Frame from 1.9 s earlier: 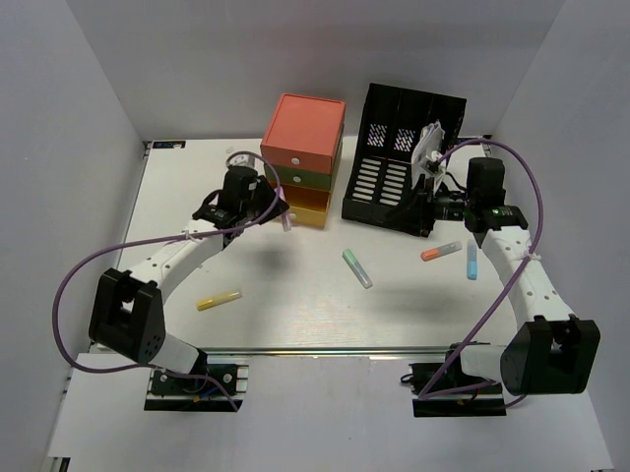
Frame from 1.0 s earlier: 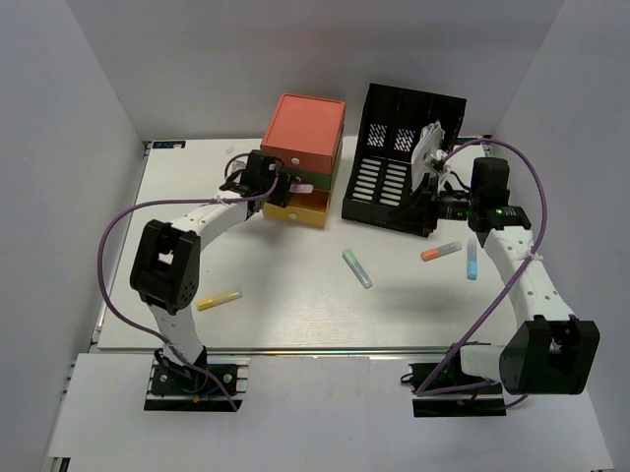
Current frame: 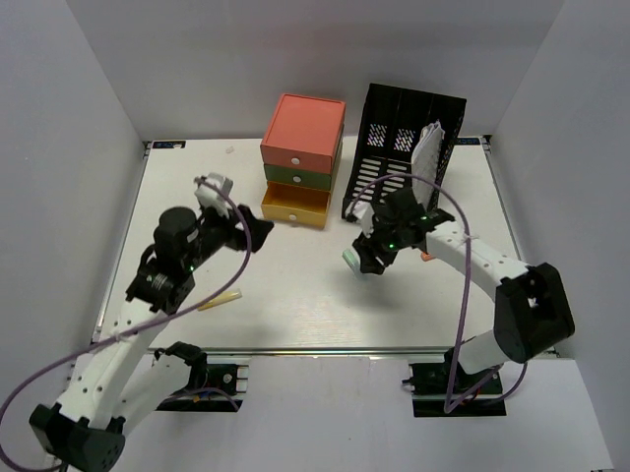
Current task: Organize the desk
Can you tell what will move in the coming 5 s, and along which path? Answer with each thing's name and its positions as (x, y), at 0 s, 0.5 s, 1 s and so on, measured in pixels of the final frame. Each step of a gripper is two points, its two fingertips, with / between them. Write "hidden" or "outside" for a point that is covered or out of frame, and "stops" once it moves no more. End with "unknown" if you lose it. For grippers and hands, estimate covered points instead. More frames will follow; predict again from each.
green highlighter: (357, 268) hidden hidden (360, 265) hidden hidden hidden hidden hidden (307, 201) (307, 201)
yellow highlighter: (219, 300) (219, 300) (219, 300) (219, 300) (219, 300) (219, 300) (219, 300) (219, 300) (219, 300) (218, 299) (221, 284)
robot's left gripper: (247, 213)/(272, 222) (231, 233)/(259, 243) (227, 231)/(255, 241) (225, 230)/(253, 240) (222, 230)/(251, 238) (220, 229)/(249, 237) (229, 239)/(244, 235) (231, 296)/(241, 273) (221, 303)/(228, 279) (217, 300)/(220, 285) (214, 299)/(216, 289)
robot's right gripper: (361, 270)/(369, 257) (354, 277)/(367, 265) (351, 273)/(362, 264) (354, 267)/(357, 262) (312, 207)/(313, 199) (298, 196)/(299, 187) (300, 192)/(300, 192) (332, 247)/(340, 231) (346, 252)/(351, 237) (352, 247)/(358, 232) (358, 241)/(364, 227)

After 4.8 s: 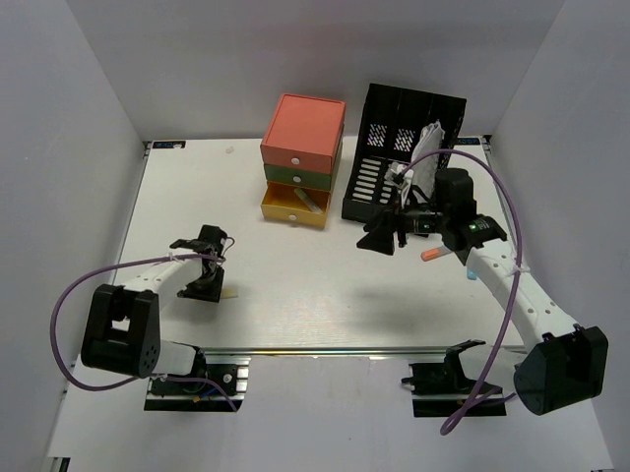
yellow highlighter: (216, 293) (231, 269) (268, 207) (291, 192) (290, 206) stops
blue highlighter: (471, 260) (471, 260) (471, 260) (471, 260) (471, 260) (471, 260) (471, 260) (471, 260) (473, 259) (434, 244) (373, 242)
robot's left gripper: (214, 300)/(216, 288) (221, 289)/(224, 282) (271, 205)/(274, 198) (290, 196)/(295, 184) (294, 196)/(294, 196) (264, 228)/(282, 232) (241, 217)/(263, 224) (236, 215)/(260, 223) (236, 215)/(259, 222) (232, 215)/(256, 221) (226, 215)/(251, 219)
robot's right gripper: (356, 243)/(363, 228) (360, 240)/(366, 228) (366, 231)/(368, 228) (369, 231)/(373, 225) (382, 233)/(382, 233) (423, 244)/(446, 230) (458, 262)/(477, 261) (463, 262)/(483, 262) (470, 257)/(479, 257) (467, 243)/(474, 242) (368, 245)/(369, 239)

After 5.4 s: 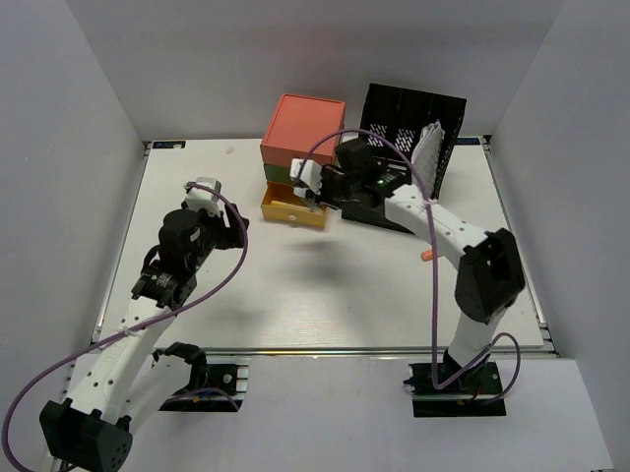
orange highlighter: (441, 251) hidden hidden (441, 251) (441, 251) (441, 251) (441, 251) (442, 251) (445, 250) (448, 249) (399, 247)
robot's right gripper: (314, 200)/(315, 193) (296, 194)/(299, 183) (313, 195)/(313, 195) (421, 217)/(421, 217) (444, 252)/(457, 250) (448, 242)/(470, 251) (446, 235)/(467, 247) (437, 239)/(458, 251) (445, 247)/(455, 253) (449, 243)/(456, 245) (391, 244)/(393, 238)

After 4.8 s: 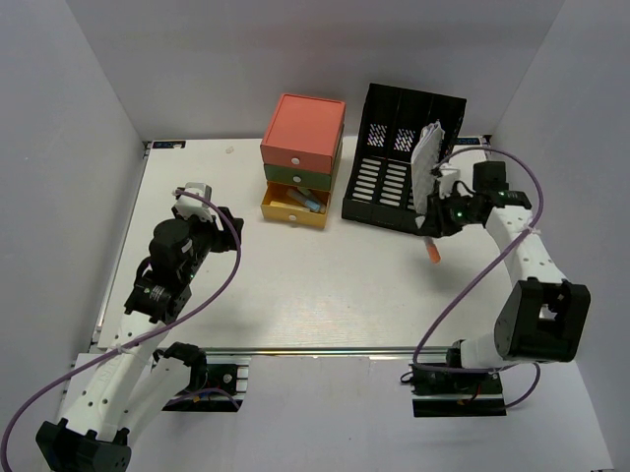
orange highlighter: (428, 240) hidden hidden (296, 201) hidden hidden hidden hidden hidden hidden hidden
yellow drawer: (296, 205) (296, 205) (296, 205) (296, 205) (296, 205) (296, 202) (299, 192) stops
robot's left gripper: (215, 216)/(241, 219) (213, 216)/(240, 218) (210, 218)/(237, 220) (210, 219)/(237, 220) (210, 218)/(236, 219) (210, 218)/(236, 219) (209, 218)/(236, 219) (209, 218)/(236, 219) (209, 218)/(236, 219) (208, 219)/(239, 221) (225, 222)/(256, 230)
robot's right gripper: (419, 232)/(425, 230) (349, 230)/(350, 222) (280, 188)/(281, 181) (287, 191)/(291, 178) (283, 205)/(283, 205) (302, 224)/(302, 224) (313, 208)/(313, 208) (319, 202)/(319, 202) (320, 201)/(320, 201) (313, 226)/(320, 200) (369, 240)/(393, 220)

